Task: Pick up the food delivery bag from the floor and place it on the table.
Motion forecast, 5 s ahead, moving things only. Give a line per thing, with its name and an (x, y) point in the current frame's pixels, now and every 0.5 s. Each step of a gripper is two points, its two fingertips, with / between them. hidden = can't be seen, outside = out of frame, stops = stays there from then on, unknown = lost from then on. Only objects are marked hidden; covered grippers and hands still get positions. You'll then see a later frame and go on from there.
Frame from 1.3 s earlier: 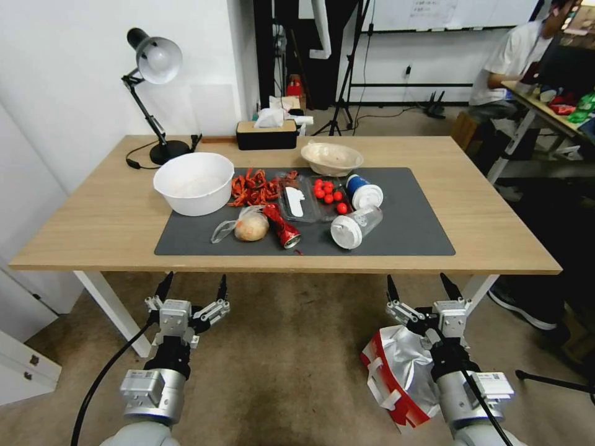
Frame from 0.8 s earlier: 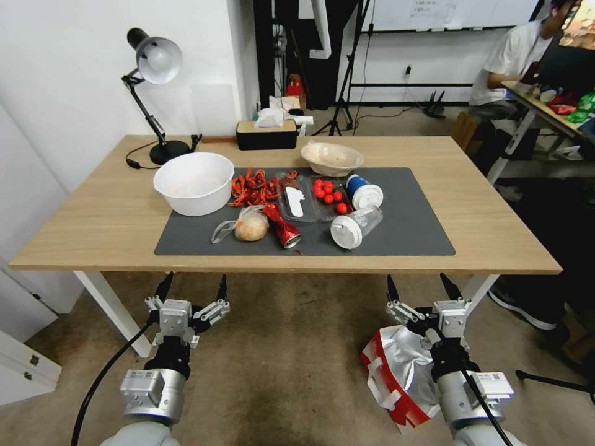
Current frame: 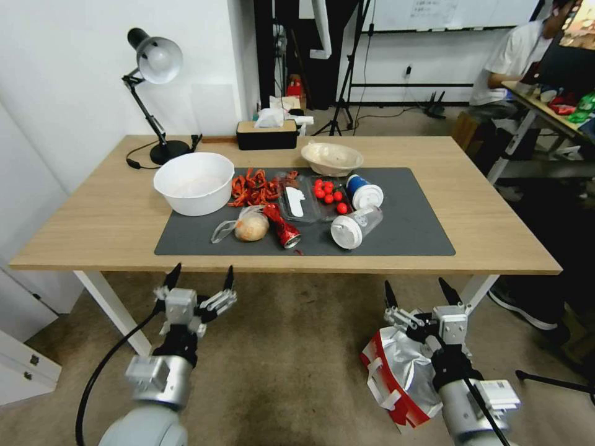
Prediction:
red and white foil-lined delivery bag: (415, 373) (415, 373) (415, 373) (415, 373) (415, 373) (415, 373) (415, 373) (417, 370) (420, 367) (423, 364) (426, 362)
robot's left gripper: (182, 264)/(231, 267) (220, 244)/(263, 245) (211, 259)/(254, 258) (202, 266)/(246, 263) (203, 273)/(245, 267) (205, 272)/(245, 266) (204, 265)/(245, 258) (205, 266)/(246, 260) (204, 270)/(246, 264) (205, 272)/(247, 266) (204, 274)/(246, 269)

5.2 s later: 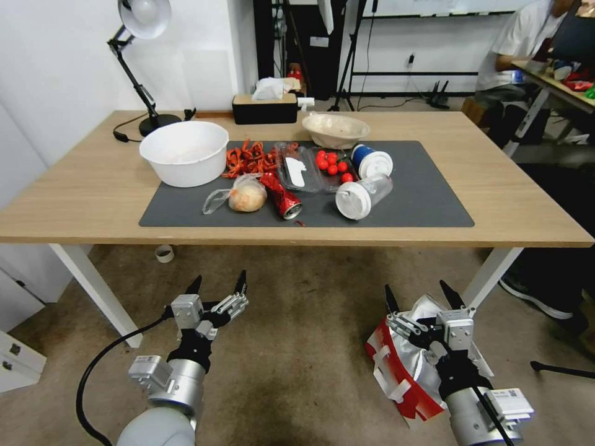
red and white foil-lined delivery bag: (427, 361) (429, 358) (431, 356) (434, 354) (437, 351) (440, 349) (443, 346) (447, 343) (450, 340) (453, 337) (457, 335)

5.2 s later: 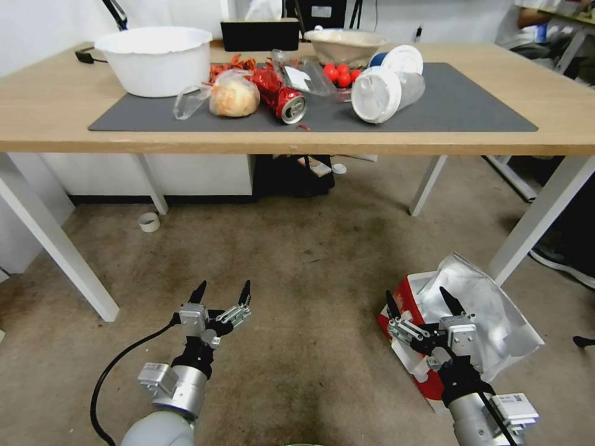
robot's right gripper: (441, 288)/(389, 292) (440, 290)/(388, 294) (439, 290)/(388, 294) (440, 291)/(388, 294) (466, 280)/(416, 289) (506, 256)/(463, 273) (524, 256)/(485, 275) (523, 272)/(485, 290) (519, 285)/(482, 302) (517, 288)/(480, 304) (509, 293)/(477, 307)

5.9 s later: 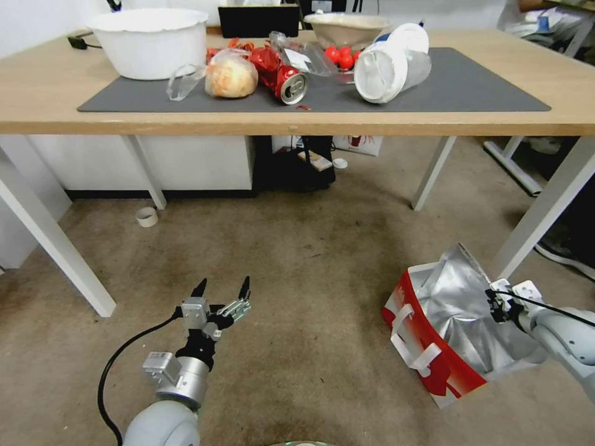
red and white foil-lined delivery bag: (461, 328) (451, 331) (441, 335) (431, 338) (416, 343) (400, 348) (390, 354) (390, 361) (389, 365) stops
robot's left gripper: (208, 279)/(249, 277) (207, 279)/(248, 277) (206, 276)/(247, 274) (202, 272)/(244, 269) (201, 266)/(243, 264) (196, 263)/(239, 261) (199, 263)/(241, 260) stops
robot's right gripper: (490, 301)/(490, 301) (489, 302)/(489, 302) (477, 291)/(477, 291) (443, 267)/(443, 267) (418, 259)/(418, 259) (393, 265)/(393, 265) (390, 268)/(390, 268) (387, 271)/(387, 271) (383, 281)/(383, 281) stops

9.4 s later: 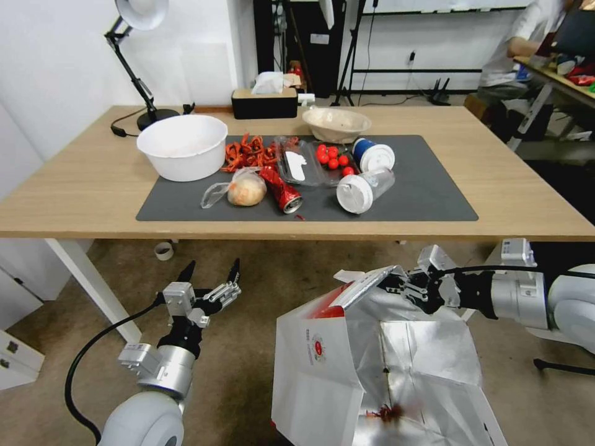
red and white foil-lined delivery bag: (381, 368) (381, 368) (381, 368) (381, 368) (381, 368) (381, 368) (380, 368) (379, 366) (377, 348) (368, 308) (412, 191)
robot's right gripper: (374, 283)/(374, 283) (374, 283)/(374, 283) (374, 284)/(374, 284) (375, 283)/(375, 283) (375, 284)/(375, 284) (375, 283)/(375, 284) (374, 283)/(374, 283) (373, 281)/(373, 282) (378, 250)/(378, 250) (387, 199)/(387, 199) (458, 97)/(458, 97)

